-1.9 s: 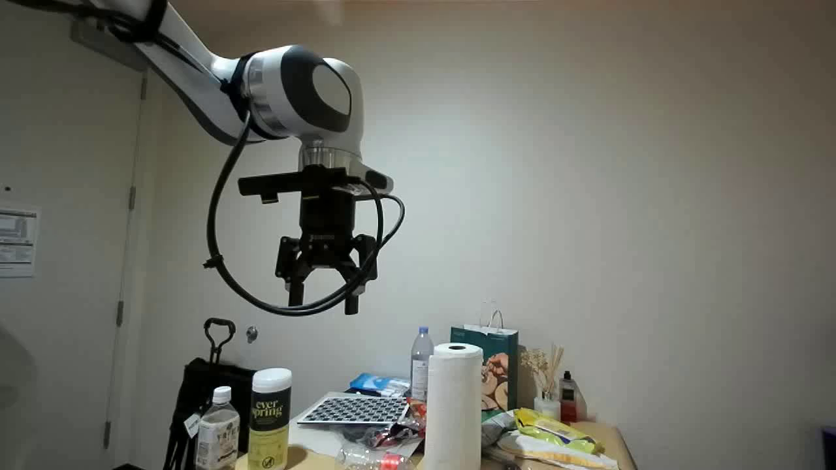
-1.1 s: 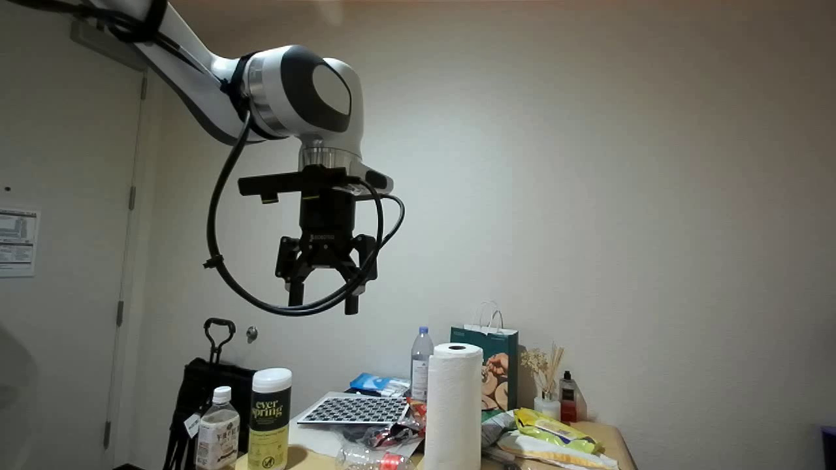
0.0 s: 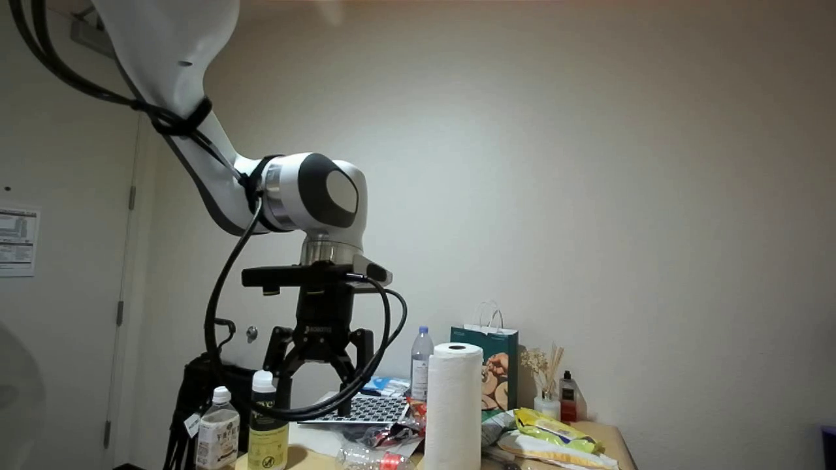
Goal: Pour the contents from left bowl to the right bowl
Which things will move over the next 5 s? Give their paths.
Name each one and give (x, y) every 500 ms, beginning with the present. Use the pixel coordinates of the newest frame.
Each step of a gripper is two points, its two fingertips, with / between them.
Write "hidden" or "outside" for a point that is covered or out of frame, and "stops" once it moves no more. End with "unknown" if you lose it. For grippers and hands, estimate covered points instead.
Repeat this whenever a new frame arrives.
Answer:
gripper: (342, 416)/(285, 411) (307, 447)/(251, 437) outside outside outside outside outside outside outside outside (323, 450)/(319, 451)

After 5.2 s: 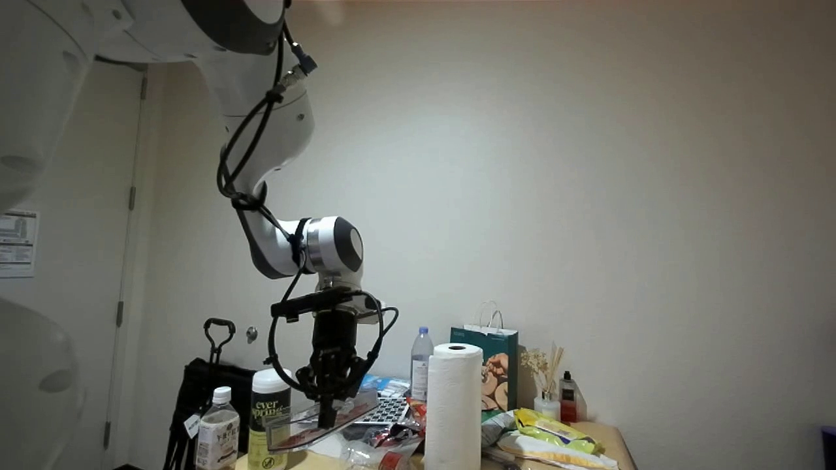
clear plastic tray: (321, 419) (331, 427) (368, 441) (422, 454) (443, 460) (444, 463) (460, 452) (470, 434) (472, 424) (475, 415) (469, 403)
red snack packet: (329, 426) (339, 433) (378, 446) (435, 458) (456, 463) (460, 462) (472, 453) (475, 442) (473, 440) (472, 438) (464, 438)
gripper: (330, 429)/(326, 429) (328, 437)/(324, 438) (375, 455)/(372, 456) outside outside outside outside (476, 452)/(475, 452) (480, 451)/(480, 451) (478, 435)/(478, 436) (475, 440)/(475, 441)

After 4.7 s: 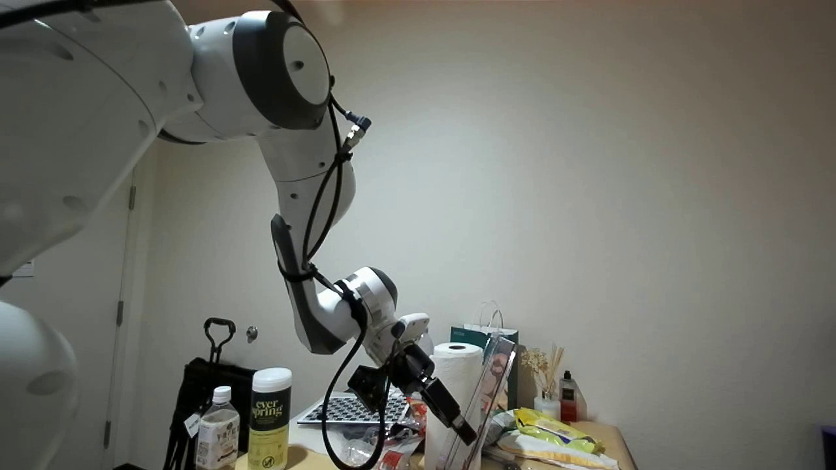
clear plastic tray: (475, 411) (466, 399) (455, 385) (447, 378) (445, 390) (438, 392) (421, 390) (395, 395) (354, 414) (314, 436) (296, 445)
red snack packet: (472, 437) (460, 438) (449, 433) (432, 426) hidden hidden hidden hidden hidden hidden hidden
gripper: (474, 439)/(474, 439) (476, 434)/(476, 435) (455, 403)/(455, 405) (449, 386)/(450, 388) (447, 396)/(447, 399) (445, 403)/(445, 405) (413, 390)/(412, 393) (398, 393)/(397, 395) (343, 421)/(341, 423) (318, 438)/(315, 440) (290, 455)/(287, 456)

